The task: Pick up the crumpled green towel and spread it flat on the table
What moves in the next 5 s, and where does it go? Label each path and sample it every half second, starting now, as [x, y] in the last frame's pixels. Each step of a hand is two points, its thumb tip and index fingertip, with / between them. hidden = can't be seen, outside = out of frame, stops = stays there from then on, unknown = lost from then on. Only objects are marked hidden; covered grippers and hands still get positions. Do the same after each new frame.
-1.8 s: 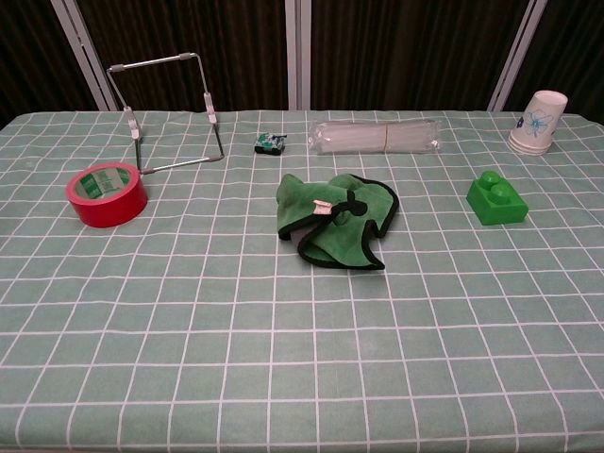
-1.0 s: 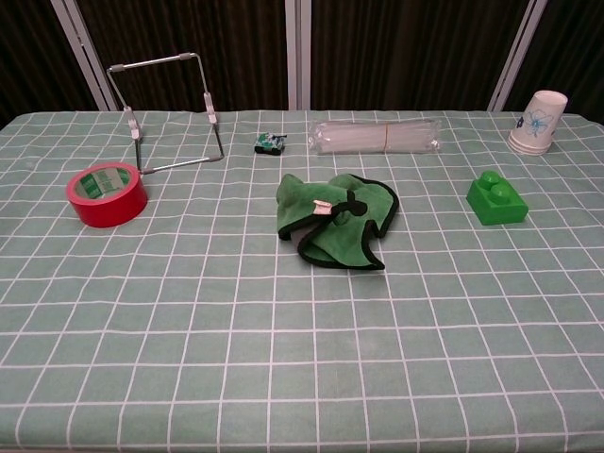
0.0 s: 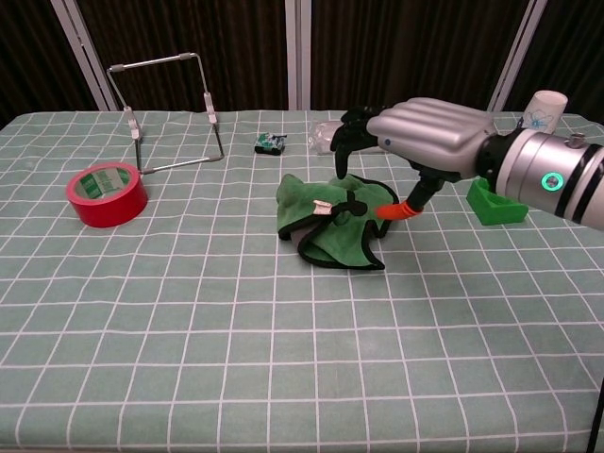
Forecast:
green towel with black trim: [337, 219] [335, 221] [332, 223] [331, 218] [283, 154] [254, 114] [249, 111] [217, 125] [202, 136] [194, 144] [187, 145]
left robot hand: outside outside outside outside outside outside [92, 159]/[100, 108] [130, 136]/[123, 130] [163, 140]/[149, 145] [180, 155]/[166, 155] [179, 162]/[167, 162]
right robot hand: [377, 212]/[341, 177] [337, 218]/[308, 188] [300, 224]/[279, 200] [279, 194]/[269, 178] [253, 69]/[247, 62] outside outside [154, 25]/[147, 11] [146, 37]/[139, 24] [128, 51]/[119, 38] [117, 50]/[106, 36]

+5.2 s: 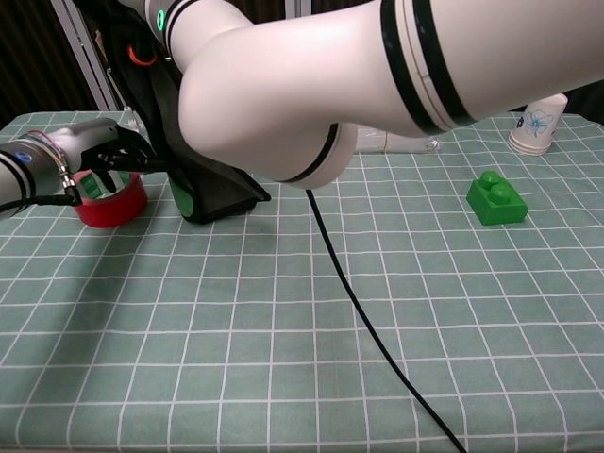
green towel with black trim: [185, 143] [192, 128] [202, 125] [203, 122] [215, 107] [246, 90] [233, 101] [250, 169] [259, 202] [262, 235] [262, 259]
left robot hand: [176, 165]/[165, 165] [166, 192]/[157, 175] [155, 178]/[152, 156] [143, 162]/[141, 139] [133, 124]/[134, 104] [114, 61]/[116, 42] [100, 74]/[107, 53] [126, 169]/[128, 150] [138, 221]/[136, 203] [158, 270]/[164, 237] [178, 313]/[206, 255]
right robot hand: [115, 47]/[104, 33] [145, 27]/[137, 14] [170, 23]/[164, 10] [179, 16]/[172, 4] [216, 2]/[210, 0] outside [281, 33]/[286, 13] [314, 125]/[310, 106] [340, 173]/[333, 153] [349, 221]/[339, 204] [362, 276]/[347, 264]

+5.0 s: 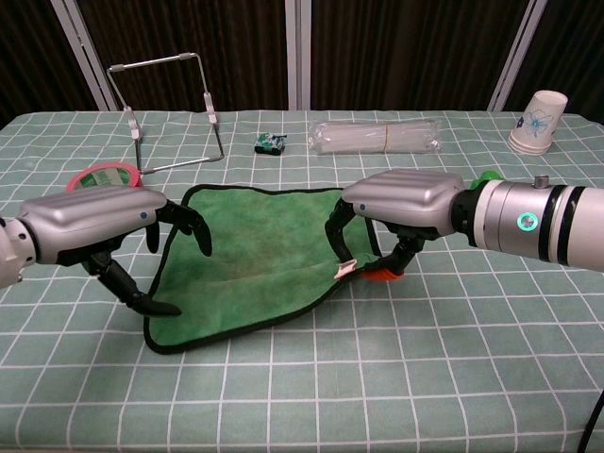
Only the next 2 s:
green towel with black trim: [261, 259] [271, 270] [281, 277] [285, 278] [286, 278]
left robot hand: [180, 311]/[208, 254] [149, 336]/[189, 271] [136, 328]/[180, 263] [115, 306]/[161, 244] [95, 272]/[135, 210]
right robot hand: [361, 274]/[346, 261] [377, 310]/[360, 299] [381, 358]/[343, 288] [416, 393]/[373, 316] [441, 346]/[392, 266]

